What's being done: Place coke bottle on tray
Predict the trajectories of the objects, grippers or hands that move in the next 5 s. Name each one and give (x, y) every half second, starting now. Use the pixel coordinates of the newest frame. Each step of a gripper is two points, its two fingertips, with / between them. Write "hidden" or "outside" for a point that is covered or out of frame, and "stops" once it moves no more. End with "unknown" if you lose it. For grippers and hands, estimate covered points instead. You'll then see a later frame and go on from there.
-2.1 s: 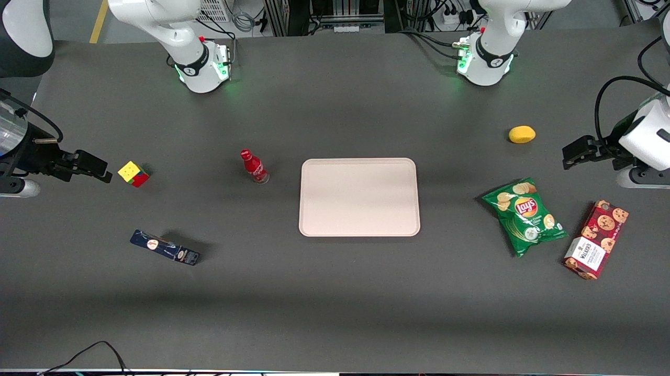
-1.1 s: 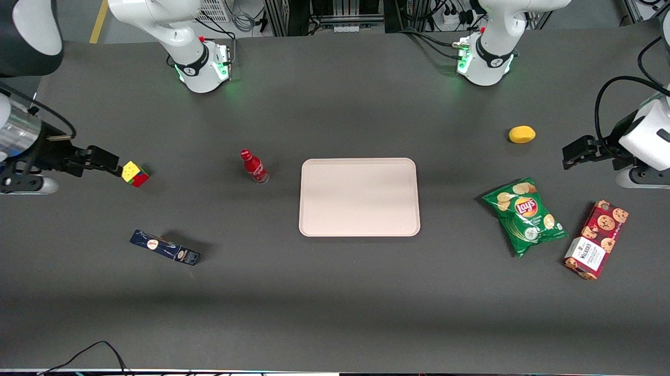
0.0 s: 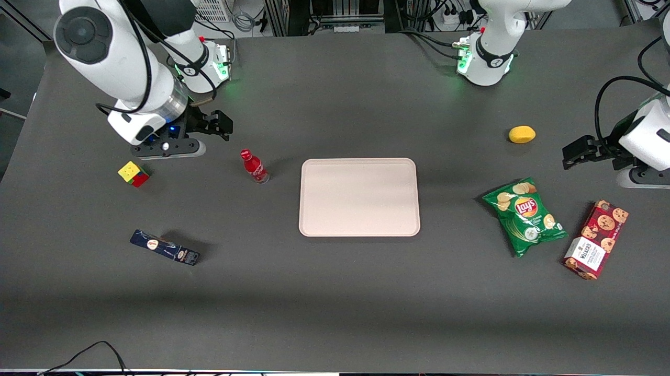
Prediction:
red coke bottle: (254, 167) (254, 167) (254, 167) (254, 167) (254, 167) (254, 167) (254, 167) (254, 167) (255, 168) (253, 165) (244, 155)
gripper: (190, 140)/(227, 137) (216, 147)/(249, 143) (229, 153)/(259, 148) (230, 154)/(258, 149) (234, 157)/(262, 151) (235, 162)/(264, 156) (239, 163)/(263, 158) (236, 160)/(260, 155) (244, 160)/(254, 158) (244, 161)/(254, 159) (226, 143)/(239, 140)

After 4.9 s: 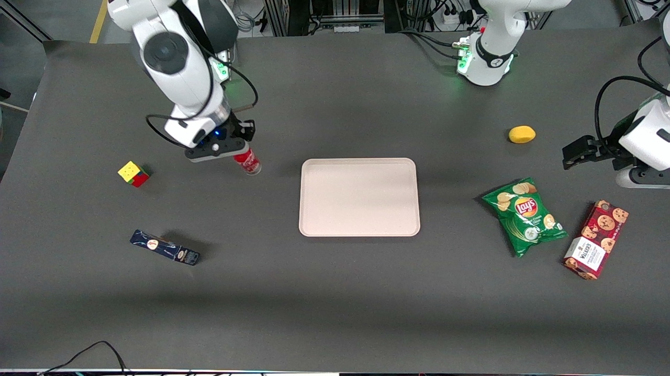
red coke bottle: (246, 158) (238, 149) (275, 168) (311, 186) (317, 190) stops
gripper: (232, 148)/(244, 146) (223, 135)/(236, 133) (293, 128)/(306, 127) (309, 174)/(320, 173) (309, 182)/(320, 182) (312, 186)/(323, 185) (310, 187)/(324, 187) (301, 187)/(331, 186) (286, 181)/(321, 177) (186, 153)/(230, 144) (128, 183)/(168, 181)

